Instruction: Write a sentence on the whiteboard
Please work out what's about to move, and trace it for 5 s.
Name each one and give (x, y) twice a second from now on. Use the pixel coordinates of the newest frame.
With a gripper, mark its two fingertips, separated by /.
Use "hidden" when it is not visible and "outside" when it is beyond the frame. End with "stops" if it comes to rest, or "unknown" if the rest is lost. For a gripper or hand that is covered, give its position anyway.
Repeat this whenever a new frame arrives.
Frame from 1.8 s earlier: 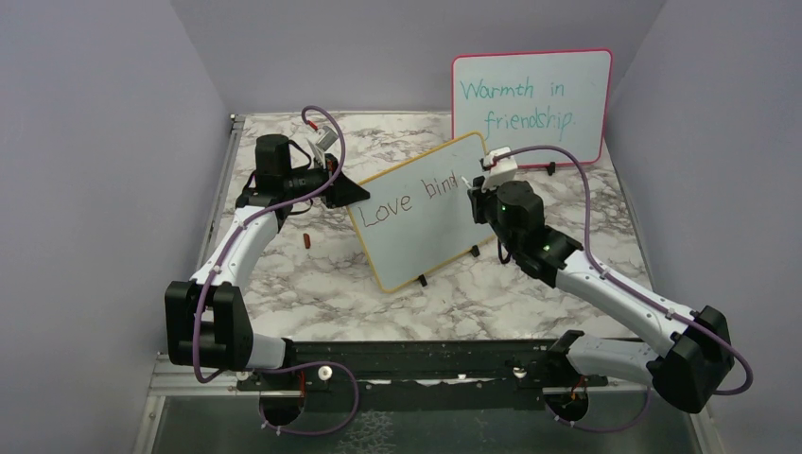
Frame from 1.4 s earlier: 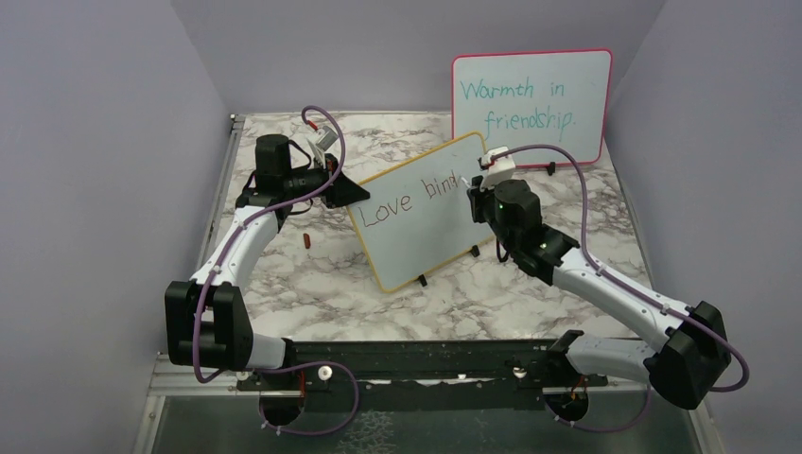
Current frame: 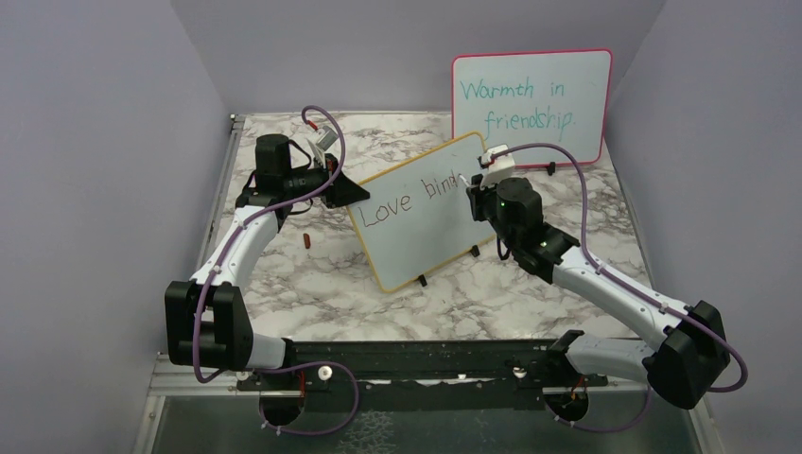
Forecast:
white marker pen: (470, 187) (469, 189) (469, 191) (471, 192) (472, 194) (471, 196) (472, 197) (472, 198) (467, 203) (455, 217) (442, 230)
robot's right gripper: (468, 188)/(472, 187) (467, 189)/(471, 187) (468, 191)/(472, 190) (472, 193)/(476, 191) (471, 197)/(475, 195) (469, 198)/(473, 196) (474, 195)/(478, 193) (473, 199)/(477, 197) (468, 203)/(472, 201) (456, 214)/(460, 212) (442, 233)/(446, 230)

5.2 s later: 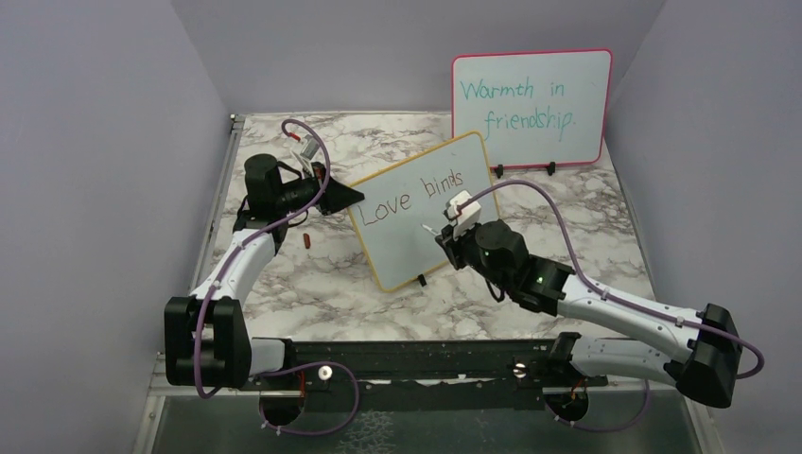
white marker pen: (437, 235) (422, 247) (415, 257) (409, 257) (404, 257) (405, 258) (406, 260) (409, 257) stops
robot's right gripper: (438, 236)/(441, 233) (423, 248)/(426, 245) (417, 253)/(420, 249) (414, 253)/(417, 250) (412, 252)/(415, 249) (414, 254)/(417, 251) (417, 258)/(420, 254) (422, 256)/(425, 253) stops

